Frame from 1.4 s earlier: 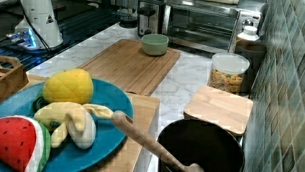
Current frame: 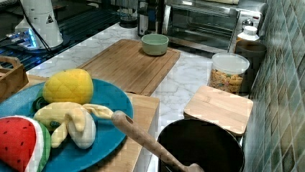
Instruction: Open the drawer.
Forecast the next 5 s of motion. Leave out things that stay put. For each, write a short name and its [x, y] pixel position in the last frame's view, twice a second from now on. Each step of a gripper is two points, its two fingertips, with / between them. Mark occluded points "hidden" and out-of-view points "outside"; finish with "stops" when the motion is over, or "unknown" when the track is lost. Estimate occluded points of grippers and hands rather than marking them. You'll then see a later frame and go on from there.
wooden drawer: [74, 123] [74, 123] [74, 123] [74, 123] [74, 123] [74, 123] [74, 123] [75, 122] [80, 114] [92, 96] [104, 77]
black robot gripper: [150, 31]/[160, 23] [131, 47]/[145, 37] [112, 62]/[129, 51] [102, 71]/[121, 59] [99, 77]/[118, 65] [97, 83]/[115, 71] [97, 94]/[114, 83] [94, 96]/[112, 85] [97, 90]/[115, 81] [108, 74]/[124, 65] [119, 57]/[133, 49]

